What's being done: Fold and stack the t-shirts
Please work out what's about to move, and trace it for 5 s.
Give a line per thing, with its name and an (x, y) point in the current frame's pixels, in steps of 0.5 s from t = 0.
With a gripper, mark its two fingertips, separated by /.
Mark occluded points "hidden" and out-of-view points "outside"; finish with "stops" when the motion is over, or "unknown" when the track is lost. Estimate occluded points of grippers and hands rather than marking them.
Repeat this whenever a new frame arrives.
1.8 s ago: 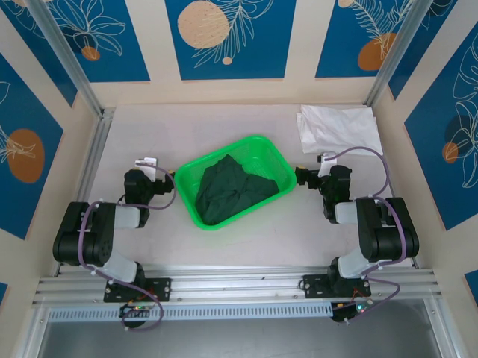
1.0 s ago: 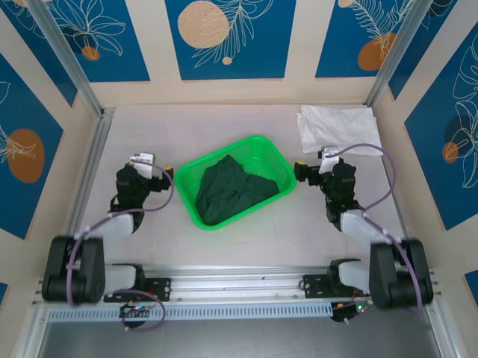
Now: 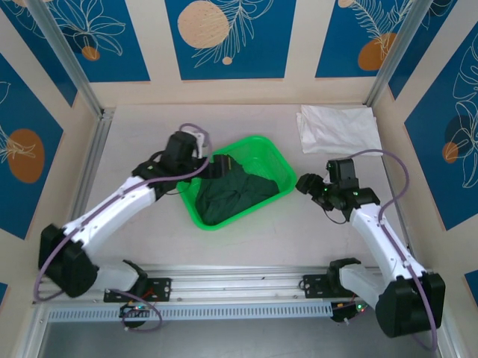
dark green t-shirt: (231, 191) (231, 191) (231, 182) (189, 154) (181, 144) (215, 153) (249, 162) (252, 170) stops
green plastic basket: (235, 181) (235, 181) (233, 180) (217, 166) (195, 151) (174, 141) (154, 131) (157, 133) (157, 134) (150, 136) (126, 139)
robot's left gripper: (202, 163)/(224, 162) (223, 184)/(243, 189) (232, 163)/(233, 163) (177, 111)/(178, 111) (93, 80)/(94, 80) (153, 74)/(154, 74) (227, 112)/(253, 117) (155, 146)/(180, 144) (166, 150)/(188, 154) (167, 152)/(180, 154) (141, 143)/(144, 143)
robot's right gripper: (300, 185)/(315, 195) (283, 200)/(301, 208) (272, 207)/(288, 212) (254, 194)/(260, 195) (200, 161)/(209, 161) (199, 152)/(219, 152) (278, 167)/(300, 177) (276, 175)/(297, 184) (275, 175)/(295, 184) stops

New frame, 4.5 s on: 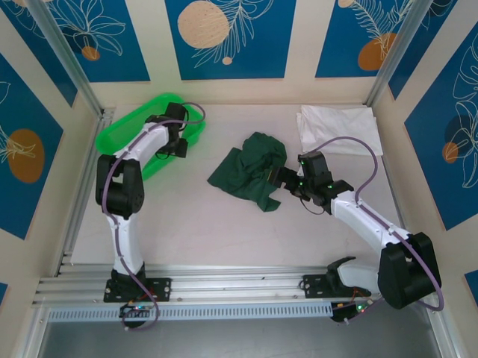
dark green t-shirt: (252, 170) (252, 170) (252, 170) (252, 170) (252, 170) (252, 170) (252, 170) (252, 170) (252, 170) (252, 168) (230, 169)
green plastic basket: (150, 136) (126, 139) (105, 139) (101, 135) (104, 134) stops
robot's left gripper: (167, 152)/(179, 154) (141, 143)/(144, 143) (137, 133)/(140, 134) (129, 133)/(138, 137) (149, 101)/(172, 104) (201, 170)/(223, 168) (206, 186)/(221, 180) (206, 185)/(217, 179) (206, 184)/(213, 181) (213, 164)/(213, 164) (156, 103)/(156, 103)
robot's right gripper: (273, 177)/(293, 186) (273, 177)/(292, 185) (272, 177)/(291, 185) (270, 177)/(289, 186) (276, 177)/(296, 187) (286, 178)/(301, 188) (287, 197)/(297, 205) (277, 200)/(285, 206) (277, 201)/(281, 204) (282, 197)/(283, 197) (312, 148)/(312, 148)

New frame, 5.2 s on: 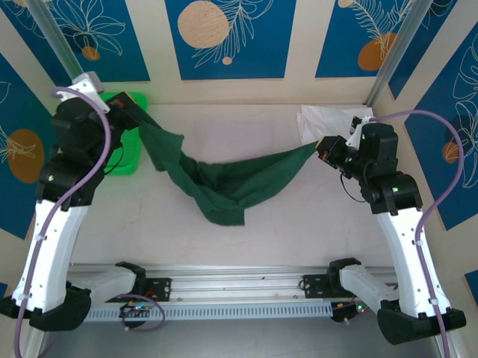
dark green t-shirt: (215, 172) (218, 164) (221, 157) (209, 180) (220, 187) (224, 189) (225, 189) (224, 189) (223, 188) (221, 187) (224, 177)
robot's left gripper: (127, 96)/(127, 96) (115, 91)/(115, 91) (139, 92)/(139, 92) (88, 77)/(88, 77) (173, 95)/(186, 87) (161, 144)/(178, 132) (170, 217)/(184, 209) (178, 210)/(183, 207) (178, 208)/(178, 208) (165, 206)/(165, 206) (158, 206)/(158, 206)
robot's right gripper: (321, 142)/(321, 142) (332, 130)/(333, 130) (331, 130)/(331, 130) (349, 122)/(349, 122) (305, 139)/(316, 146) (264, 172)/(278, 177) (230, 229)/(242, 226) (226, 238)/(236, 235) (230, 237)/(232, 236) (240, 205)/(241, 205) (273, 122)/(273, 122)

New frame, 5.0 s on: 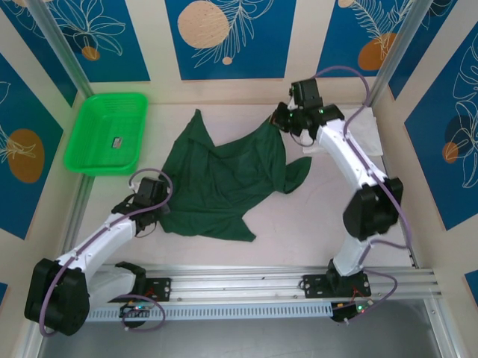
robot's left gripper: (158, 206)/(158, 206) (151, 203)/(151, 203) (141, 166)/(159, 154) (180, 209)/(196, 202) (195, 217)/(208, 212) (190, 209)/(190, 209) (175, 203)/(175, 203) (204, 215)/(218, 213) (215, 216)/(215, 216) (191, 198)/(191, 198) (189, 224)/(189, 224)
robot's right gripper: (273, 121)/(273, 121) (288, 98)/(289, 99) (298, 92)/(311, 104) (295, 172)/(310, 183) (287, 176)/(295, 182) (286, 169)/(286, 169) (294, 162)/(294, 162) (294, 144)/(294, 145) (294, 147)/(295, 152) (300, 143)/(300, 144) (302, 177)/(307, 187)

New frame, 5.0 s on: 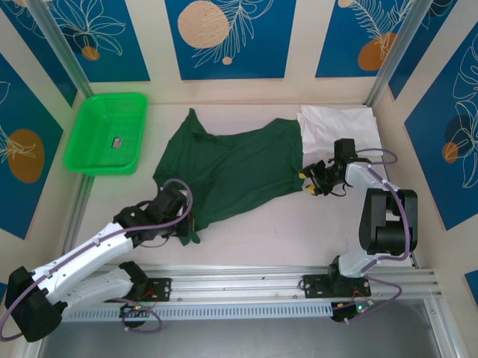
robot's left gripper: (189, 224)/(189, 224) (189, 215)/(189, 215) (190, 213)/(192, 213) (190, 212)/(192, 212) (195, 214)/(200, 214) (187, 198)/(206, 198) (190, 179)/(202, 177) (192, 151)/(203, 150) (182, 136)/(192, 135) (175, 130)/(194, 126) (189, 154)/(206, 151)
robot's right gripper: (301, 176)/(307, 186) (303, 189)/(306, 193) (300, 188)/(303, 193) (302, 190)/(302, 191) (306, 193)/(306, 193) (312, 211)/(312, 211) (309, 224)/(309, 224) (307, 219)/(308, 219) (307, 218)/(307, 218) (298, 212)/(299, 212) (302, 207)/(302, 207)

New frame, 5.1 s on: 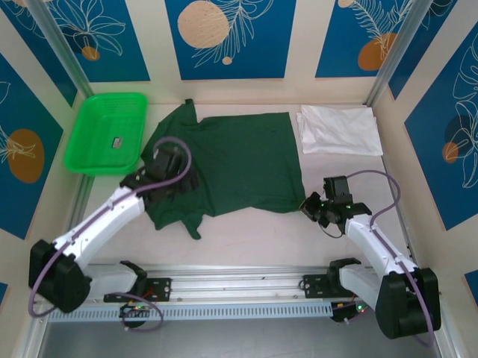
robot's left gripper: (177, 182)/(193, 178) (175, 224)/(188, 217) (191, 226)/(193, 224) (206, 187)/(214, 183) (184, 179)/(196, 174) (183, 216)/(196, 207) (185, 207)/(186, 206) (165, 197)/(165, 197) (169, 203)/(170, 202) (162, 215)/(166, 213) (152, 207)/(157, 203)
robot's right gripper: (303, 208)/(303, 208) (306, 208)/(306, 208) (306, 209)/(306, 209) (306, 209)/(306, 210) (306, 209)/(306, 210) (306, 210)/(306, 210) (306, 209)/(306, 209) (310, 208)/(310, 208) stops

